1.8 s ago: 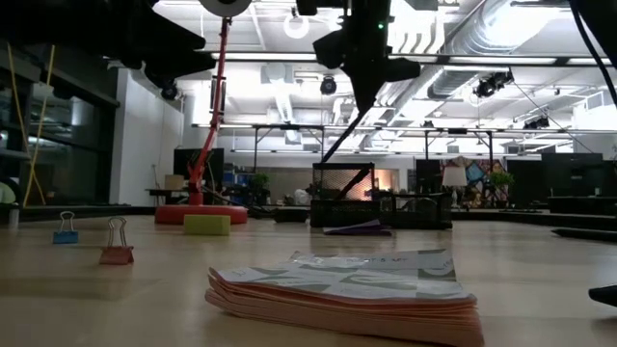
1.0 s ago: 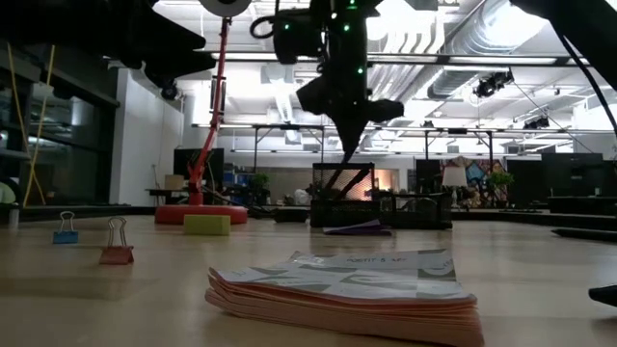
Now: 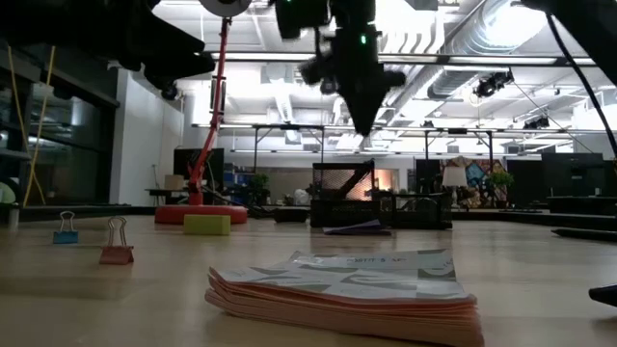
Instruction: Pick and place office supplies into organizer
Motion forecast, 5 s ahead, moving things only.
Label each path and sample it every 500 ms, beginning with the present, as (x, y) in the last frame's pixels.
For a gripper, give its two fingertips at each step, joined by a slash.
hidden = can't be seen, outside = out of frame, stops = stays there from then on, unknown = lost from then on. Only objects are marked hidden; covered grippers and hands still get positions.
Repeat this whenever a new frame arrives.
black pen: (600, 235) (600, 235) (600, 235) (600, 235) (600, 235) (600, 235) (599, 235) (592, 235) (561, 226) (490, 227) (437, 235)
robot's left gripper: (217, 66)/(212, 56) (216, 67)/(212, 57) (217, 62)/(213, 51) (218, 55)/(213, 42) (218, 53)/(213, 41) (218, 53)/(213, 41) (218, 56)/(213, 43) (218, 56)/(213, 44) (217, 61)/(212, 49) (218, 67)/(213, 57) (218, 67)/(213, 57)
robot's right gripper: (367, 132)/(363, 129) (401, 75)/(404, 76) (554, 151)/(559, 148) (600, 178)/(610, 183) outside outside outside outside (615, 206)/(615, 206) (513, 156)/(513, 156) (471, 190)/(479, 193)

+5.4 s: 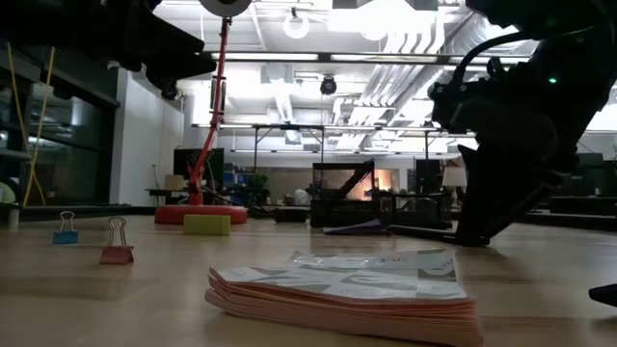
black pen: (437, 235) (422, 235) (403, 220) (397, 211) (408, 232) stops
purple sticky note pad: (358, 228) (326, 228) (307, 228) stops
robot's right gripper: (459, 252)/(473, 250) (465, 261)/(468, 260) (438, 218)/(439, 218) (442, 190)/(442, 190) (438, 188)/(439, 188) (441, 207)/(446, 198) (447, 202)/(452, 196) (476, 139)/(479, 150) (468, 184)/(470, 189) (456, 226)/(460, 225) (456, 239)/(462, 237)

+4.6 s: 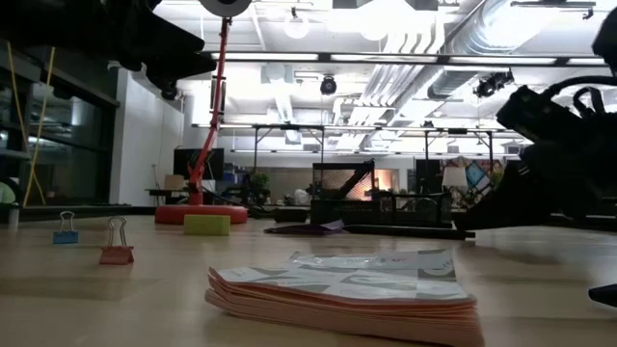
black pen: (408, 232) (408, 232) (405, 231) (398, 229) (391, 226) (387, 207) (382, 189) (380, 100) (390, 79) (378, 67) (371, 101)
purple sticky note pad: (306, 228) (306, 228) (305, 228) (300, 228) (292, 228) (289, 228) stops
robot's right gripper: (455, 226)/(459, 223) (455, 240)/(462, 238) (457, 245)/(460, 245) (448, 242)/(449, 242) (441, 235)/(441, 235) (436, 220)/(436, 220) (425, 190)/(425, 190) (415, 101)/(415, 101) (417, 73)/(417, 73) (408, 50)/(408, 50) (391, 80)/(391, 80)

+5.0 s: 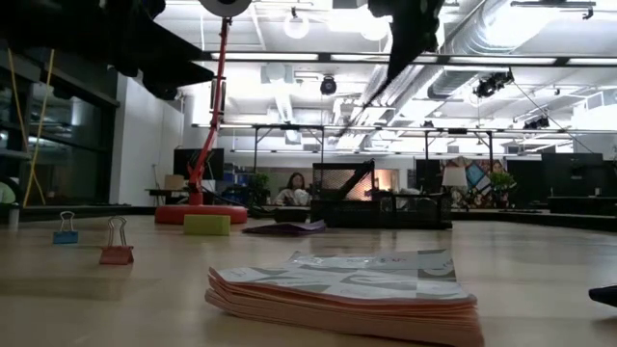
black pen: (371, 101) (365, 126) (352, 160) (345, 175) (345, 184) stops
black pen: (607, 296) (607, 296) (607, 296) (607, 296) (607, 296) (607, 296) (607, 296) (607, 296) (607, 296) (606, 294) (598, 283)
robot's left gripper: (216, 77)/(211, 65) (216, 77)/(211, 65) (216, 78)/(211, 66) (216, 78)/(211, 67) (216, 78)/(211, 67) (214, 83)/(209, 73) (216, 79)/(210, 69) (217, 78)/(212, 67) (221, 67)/(218, 51) (225, 85)/(223, 70) (229, 99)/(228, 86)
robot's right gripper: (391, 80)/(391, 80) (382, 101)/(382, 101) (364, 141)/(364, 141) (350, 152)/(352, 153) (357, 135)/(362, 139) (368, 35)/(369, 43) (501, 71)/(487, 81) outside outside outside outside

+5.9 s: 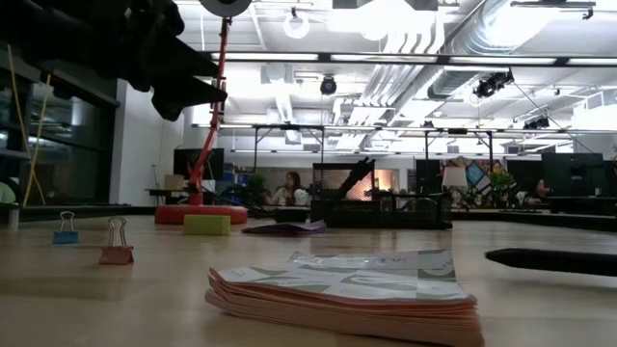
black pen: (584, 263) (515, 150) (439, 74) (390, 70) (366, 95) (356, 136) (347, 177) (346, 185) stops
robot's left gripper: (231, 97)/(230, 83) (231, 98)/(230, 84) (230, 105)/(230, 92) (230, 109)/(230, 97) (228, 114)/(228, 103) (227, 115)/(228, 103) (225, 120)/(226, 108) (229, 105)/(234, 93) (229, 103)/(235, 91) (229, 100)/(232, 86) (233, 84)/(235, 68)
robot's right gripper: outside (562, 120)/(560, 120) (468, 54)/(469, 54) (404, 58)/(404, 58) (387, 88)/(387, 88) (373, 121)/(373, 121) (357, 157)/(358, 157) (342, 158)/(343, 158) (290, 90)/(288, 98) (274, 141)/(269, 148) (301, 141)/(298, 144)

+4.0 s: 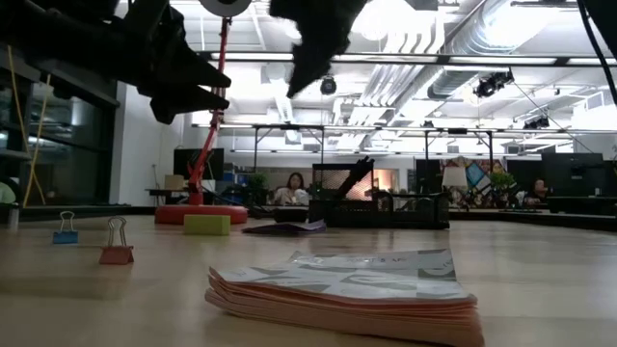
yellow eraser: (206, 225) (206, 225) (206, 225) (206, 225) (206, 225) (205, 225) (204, 225) (204, 225) (205, 224) (211, 219) (238, 195)
robot's left gripper: (229, 103)/(235, 91) (229, 100)/(232, 86) (233, 84)/(235, 68) (235, 74)/(237, 56) stops
robot's right gripper: (290, 90)/(288, 98) (274, 141)/(269, 148) (301, 141)/(298, 144) (280, 177)/(282, 176) (235, 201)/(240, 200) (217, 216)/(224, 214) (217, 219)/(225, 218) (209, 221)/(218, 220) (216, 231)/(221, 230) (220, 230)/(221, 230) (230, 215)/(231, 215)

